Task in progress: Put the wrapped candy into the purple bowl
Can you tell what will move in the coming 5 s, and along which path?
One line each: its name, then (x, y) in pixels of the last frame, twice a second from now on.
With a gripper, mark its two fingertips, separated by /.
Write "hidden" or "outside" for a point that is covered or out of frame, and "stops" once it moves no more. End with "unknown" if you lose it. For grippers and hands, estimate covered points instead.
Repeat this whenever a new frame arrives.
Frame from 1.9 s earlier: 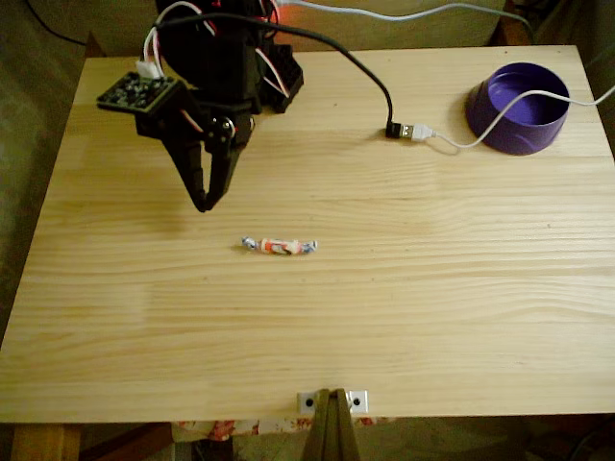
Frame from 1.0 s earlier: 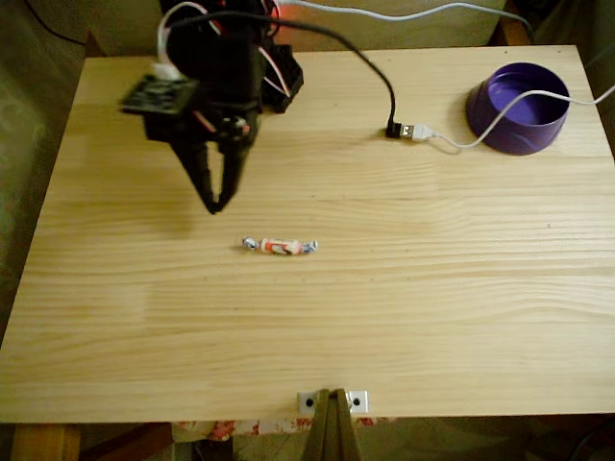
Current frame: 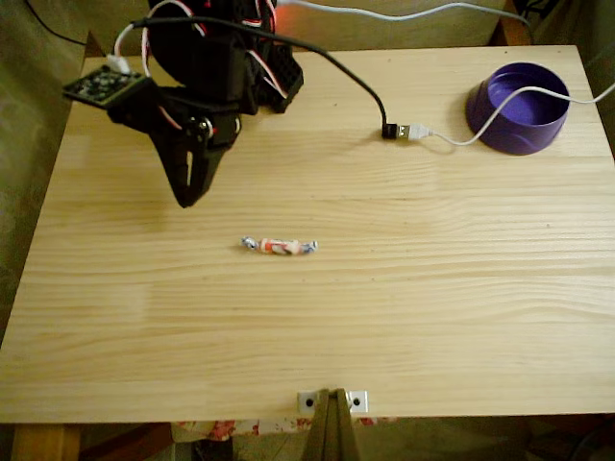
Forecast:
wrapped candy: (280, 247) (280, 247) (280, 247) (280, 247) (280, 247) (280, 247) (280, 247) (280, 247) (280, 247) (277, 245) (301, 230)
gripper: (188, 208)/(188, 208) (145, 197)/(145, 197) (156, 213)/(156, 213) (239, 224)/(239, 224) (263, 242)/(274, 221) (268, 237)/(276, 213) (272, 253)/(279, 227) (274, 259)/(282, 232) (279, 259)/(288, 232) (279, 254)/(282, 244) (279, 248)/(286, 238)

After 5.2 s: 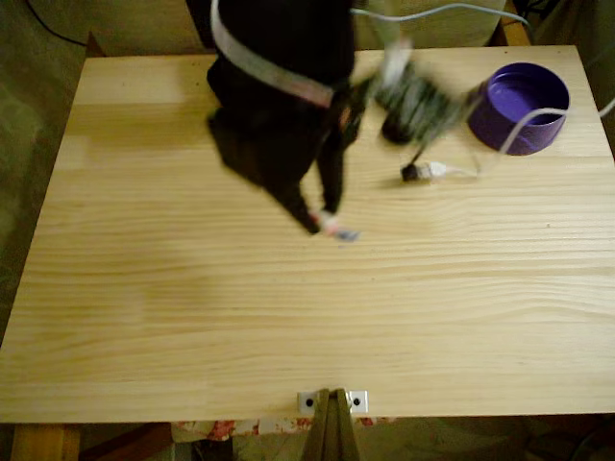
wrapped candy: (318, 220) (488, 83) (549, 26) (537, 56) (523, 80) (518, 87) (519, 106) (523, 110) stops
gripper: (310, 236)/(320, 226) (542, 80)/(550, 66) (572, 50)/(574, 38) (527, 89)/(528, 79) (525, 99)/(525, 90) (516, 103)/(515, 95) (519, 110)/(517, 94) (560, 75)/(560, 75) (422, 181)/(422, 181) (177, 232)/(177, 232) (176, 212)/(176, 212)

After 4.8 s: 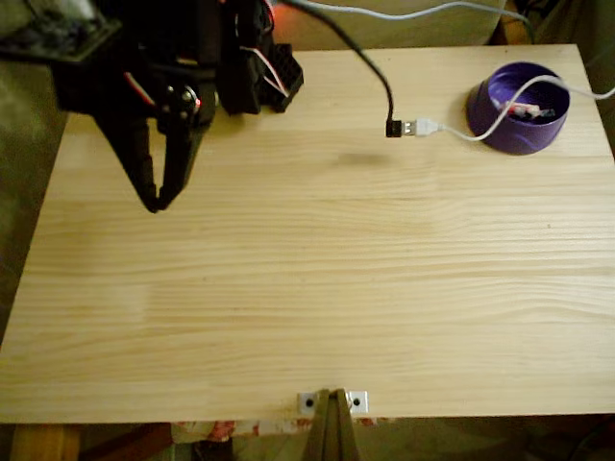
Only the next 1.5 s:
gripper: (161, 214)/(161, 214) (194, 212)/(194, 212) stops

